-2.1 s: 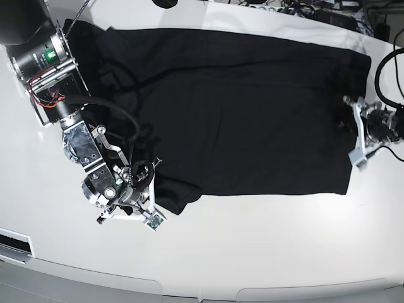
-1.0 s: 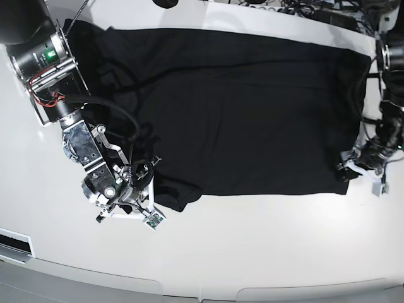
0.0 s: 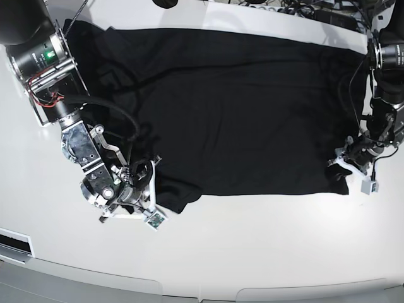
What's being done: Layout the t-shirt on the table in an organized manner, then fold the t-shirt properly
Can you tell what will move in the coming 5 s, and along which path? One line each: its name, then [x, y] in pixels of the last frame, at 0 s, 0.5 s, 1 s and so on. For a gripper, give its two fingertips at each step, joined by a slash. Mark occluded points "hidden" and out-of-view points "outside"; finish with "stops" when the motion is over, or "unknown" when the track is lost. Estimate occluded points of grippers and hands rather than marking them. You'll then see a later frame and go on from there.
robot's left gripper: [340, 175]/[334, 176] [344, 177]/[343, 177] [344, 180]/[343, 180] [345, 181]/[345, 181] [345, 180]/[345, 180] [345, 181]/[345, 181] [345, 181]/[345, 181] [346, 181]/[345, 181] [350, 181]/[349, 181] [347, 192]/[346, 192] [330, 170]/[329, 169]
robot's right gripper: [147, 197]/[147, 197] [164, 197]/[163, 198] [135, 159]/[135, 160] [147, 140]/[140, 152] [190, 121]/[177, 140] [178, 127]/[169, 138] [166, 157]/[165, 159] [165, 175]/[164, 177] [144, 150]/[144, 151] [139, 134]/[138, 136] [136, 142]/[135, 144]

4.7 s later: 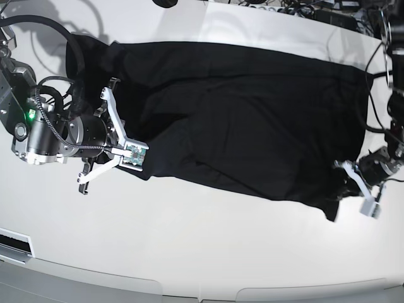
black t-shirt: [219, 119] [218, 117] [216, 113] [214, 109] [214, 108] [216, 107] [218, 104] [219, 101] [217, 99] [214, 97] [215, 95]
robot's left gripper: [337, 195]/[336, 195] [336, 163]/[335, 163] [357, 162]/[356, 161] [358, 162]/[357, 162] [358, 163]/[357, 163] [364, 173]/[363, 172] [363, 158]/[362, 158] [362, 168]/[361, 168] [364, 160]/[363, 160] [363, 126]/[362, 125] [367, 132]/[367, 132]
robot's right gripper: [137, 140]/[136, 142] [136, 136]/[135, 138] [119, 160]/[118, 162] [96, 147]/[95, 149] [71, 156]/[70, 158] [71, 159]/[70, 161] [77, 125]/[76, 127] [118, 79]/[117, 81] [106, 88]/[105, 89] [101, 86]/[100, 87] [84, 87]/[83, 88]

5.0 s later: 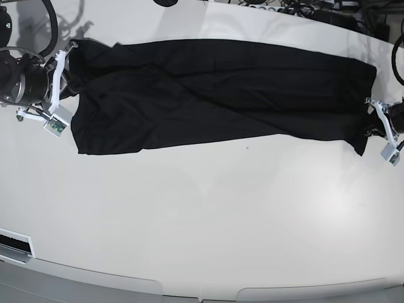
black t-shirt: [215, 95] [215, 95] [211, 91] [216, 89] [216, 86] [218, 82] stops
robot's left gripper: [367, 132]/[367, 132] [370, 134]/[369, 133] [358, 106]/[358, 105] [373, 117]/[373, 116] [372, 101]/[371, 101] [373, 107]/[360, 93] [382, 127]/[381, 126] [400, 146]/[400, 146] [354, 80]/[353, 80] [342, 57]/[342, 57] [362, 77]/[362, 77]
robot's right gripper: [84, 87]/[83, 88] [81, 92]/[80, 93] [77, 88]/[76, 89] [80, 87]/[79, 88] [80, 87]/[79, 88] [89, 84]/[76, 101] [90, 99]/[89, 101] [103, 96]/[102, 97] [124, 86]/[123, 87] [126, 89]/[125, 89] [124, 90]/[124, 91]

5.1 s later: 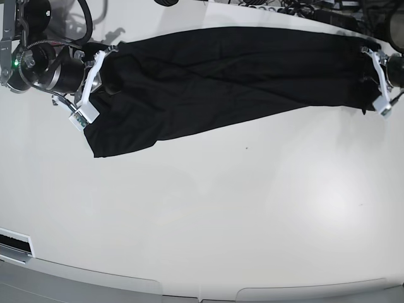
black t-shirt: [218, 82] [218, 83] [221, 87] [221, 89] [221, 90] [221, 90] [221, 90] [221, 90] [221, 90] stops
robot's left gripper: [360, 74]/[360, 74] [362, 76]/[361, 76] [352, 103]/[352, 103] [359, 110]/[359, 110] [375, 117]/[375, 117] outside outside/[392, 87] [391, 84]/[377, 87] [386, 94]/[372, 96] [359, 98]/[356, 99] [364, 106]/[363, 106]
robot's right gripper: [124, 90]/[123, 90] [125, 87]/[124, 87] [124, 104]/[123, 104] [121, 117]/[120, 118] [120, 126]/[120, 127] stops

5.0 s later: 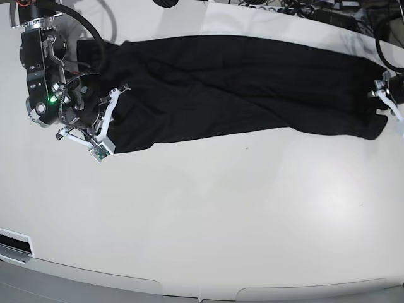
black t-shirt: [224, 91] [226, 92] [225, 93] [238, 98] [245, 102] [238, 106] [217, 100] [211, 98] stops
robot's left gripper: [364, 106]/[363, 106] [375, 108]/[363, 111] [369, 112]/[367, 113] [372, 121]/[371, 121] [385, 145]/[384, 145] [341, 144]/[340, 144] [275, 126]/[274, 125] [265, 132]/[259, 125] [323, 155]/[323, 155] [355, 148]/[355, 148] [359, 150]/[358, 150]
robot's right gripper: [120, 126]/[119, 127] [120, 126]/[119, 127] [120, 126]/[119, 127] [120, 126]/[119, 127] [120, 126]/[119, 127] [121, 128]/[120, 128] [128, 123]/[127, 124] [128, 121]/[128, 122] [137, 144]/[130, 149] [120, 138]/[113, 141] [102, 102]/[87, 100]

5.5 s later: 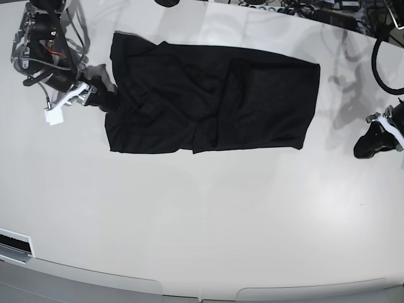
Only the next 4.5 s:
black t-shirt: [211, 98] [212, 98] [172, 103] [131, 126] [191, 117] [212, 110] [216, 108] [216, 108] [217, 123] [218, 141]
robot's left gripper: [364, 153]/[363, 153] [364, 153]/[363, 153] [364, 154]/[363, 154] [363, 155]/[363, 155] [363, 155]/[362, 155] [357, 153]/[357, 153] [260, 105]/[260, 105] [217, 62]/[217, 62] [243, 92]/[243, 92] [289, 170]/[289, 170]
robot's right gripper: [120, 103]/[109, 100] [163, 97]/[153, 96] [111, 124]/[108, 125] [120, 143]/[116, 145] [254, 99]/[228, 131] [253, 124]/[230, 161] [218, 175]/[217, 176] [205, 183]/[205, 184] [182, 166]/[182, 167] [142, 167]/[141, 167]

